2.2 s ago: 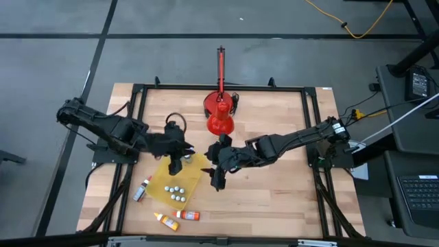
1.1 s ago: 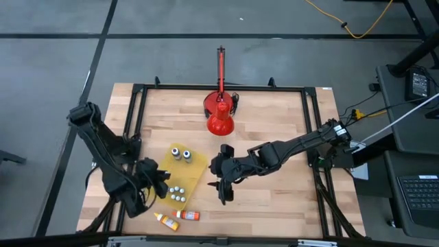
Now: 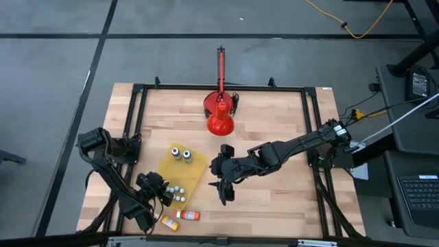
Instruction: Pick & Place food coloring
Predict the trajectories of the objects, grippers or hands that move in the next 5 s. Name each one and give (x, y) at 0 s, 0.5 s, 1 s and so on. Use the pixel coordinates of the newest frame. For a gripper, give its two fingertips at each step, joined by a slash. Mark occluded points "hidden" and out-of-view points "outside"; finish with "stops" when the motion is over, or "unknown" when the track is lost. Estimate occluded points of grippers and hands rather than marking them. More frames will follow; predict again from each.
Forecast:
small white-capped dye bottle: hidden hidden hidden (233, 165) (233, 165) (233, 165) (232, 165) (232, 168) (224, 173) (214, 166) (210, 157)
robot's left gripper: (166, 181)/(168, 182) (163, 178)/(168, 181) (161, 163)/(171, 170) (164, 145)/(173, 152) (170, 137)/(177, 147) (171, 133)/(178, 143) (171, 134)/(178, 144) (172, 135)/(179, 145) (187, 140)/(190, 152) (196, 145)/(195, 159) (209, 149)/(208, 163)
robot's right gripper: (209, 185)/(210, 168) (209, 184)/(210, 168) (231, 170)/(236, 159) (235, 182)/(242, 173) (240, 175)/(246, 166) (233, 170)/(238, 161) (230, 169)/(234, 160) (231, 165)/(233, 162) (224, 178)/(224, 176) (211, 171)/(211, 168) (206, 159)/(207, 155)

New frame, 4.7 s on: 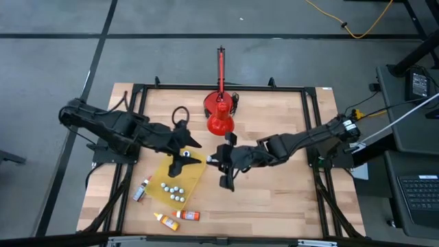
small white-capped dye bottle: (211, 159) (210, 156) (209, 155) (209, 155) (195, 159) (178, 164) (167, 170) (164, 175) hidden hidden (164, 179)
robot's left gripper: (201, 147)/(201, 161) (210, 150)/(210, 164) (211, 150)/(212, 158) (212, 153)/(212, 156) (198, 152)/(199, 155) (179, 163)/(181, 165) (169, 169)/(171, 171) (164, 174)/(166, 175) (166, 177)/(168, 178) (166, 177)/(170, 179) (163, 170)/(171, 175)
robot's right gripper: (207, 163)/(208, 160) (206, 159)/(207, 155) (207, 158)/(207, 155) (207, 163)/(208, 156) (213, 177)/(214, 163) (216, 180)/(217, 167) stops

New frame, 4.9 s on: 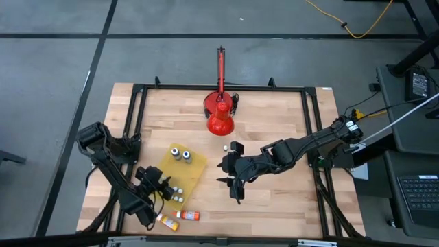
robot's left gripper: (163, 172)/(170, 176) (167, 161)/(174, 168) (167, 140)/(174, 149) (177, 126)/(181, 139) (186, 122)/(189, 134) stops
robot's right gripper: (217, 180)/(218, 167) (223, 169)/(227, 158) (227, 165)/(234, 157) (236, 153)/(242, 147) (229, 155)/(233, 148) (225, 152)/(228, 145) (225, 152)/(227, 144) (225, 152)/(228, 144) (222, 154)/(225, 146) stops

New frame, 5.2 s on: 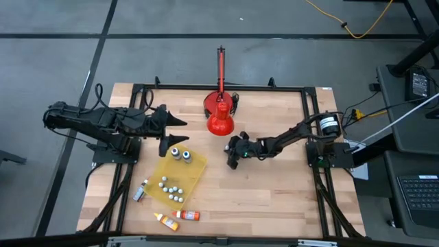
small white-capped dye bottle: (227, 148) hidden (211, 162) (211, 162) (212, 163) (213, 165) (213, 166) (213, 166) (203, 166) (192, 167) (181, 172)
robot's left gripper: (188, 124)/(189, 137) (193, 138)/(191, 151) (199, 146)/(198, 162) (211, 151)/(210, 167) (214, 156)/(214, 169) (215, 159)/(214, 169) (213, 164)/(213, 170) (213, 166)/(213, 169) (206, 167)/(206, 170) (193, 165)/(194, 167) (181, 171)/(182, 173)
robot's right gripper: (225, 153)/(227, 150) (221, 166)/(222, 163) (208, 167)/(209, 163) (206, 166)/(207, 161) (208, 167)/(208, 163) (208, 167)/(209, 163) (208, 168)/(209, 164) (208, 170)/(209, 165) (208, 175)/(209, 165) (209, 182)/(210, 169) (211, 183)/(212, 170)

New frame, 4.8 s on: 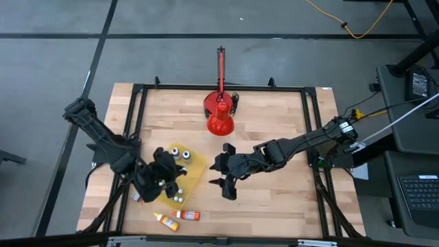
small white-capped dye bottle: (183, 169) (177, 176) (173, 179) (170, 180) stops
robot's left gripper: (185, 168)/(186, 170) (176, 175)/(177, 177) (174, 178)/(175, 179) (170, 179)/(173, 181) (168, 176)/(173, 181) (168, 173)/(171, 179) (168, 174)/(170, 180) (171, 171)/(173, 176) stops
robot's right gripper: (209, 183)/(210, 170) (213, 182)/(213, 170) (213, 181)/(214, 168) (213, 181)/(214, 168) (213, 181)/(214, 169) (215, 194)/(215, 182) (214, 212)/(215, 200) (203, 221)/(203, 209) (194, 222)/(195, 210) stops

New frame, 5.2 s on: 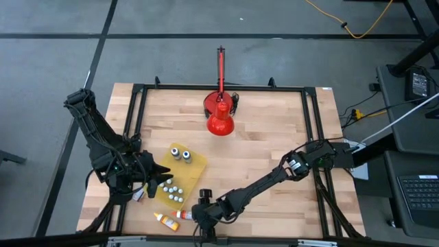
red food coloring squeeze bottle: (187, 215) (187, 215) (187, 215) (186, 215) (191, 215) (191, 208) (186, 197) (180, 185) (179, 181) (179, 177) (178, 168)
robot's left gripper: (171, 170)/(173, 176) (171, 171)/(173, 176) (171, 171)/(173, 176) (171, 172)/(173, 177) (171, 170)/(173, 175) (172, 172)/(173, 179) (170, 176)/(168, 188) (168, 174)/(165, 185) (173, 171)/(171, 182) (172, 175)/(171, 181) (173, 161)/(174, 166)
robot's right gripper: (196, 222)/(196, 210) (197, 221)/(196, 210) (196, 221)/(196, 210) (194, 220)/(194, 212) (198, 219)/(199, 211) (203, 222)/(205, 214) (195, 206)/(197, 198) (185, 191)/(188, 182) (185, 189)/(187, 180) (184, 190)/(188, 179) (208, 196)/(213, 180)

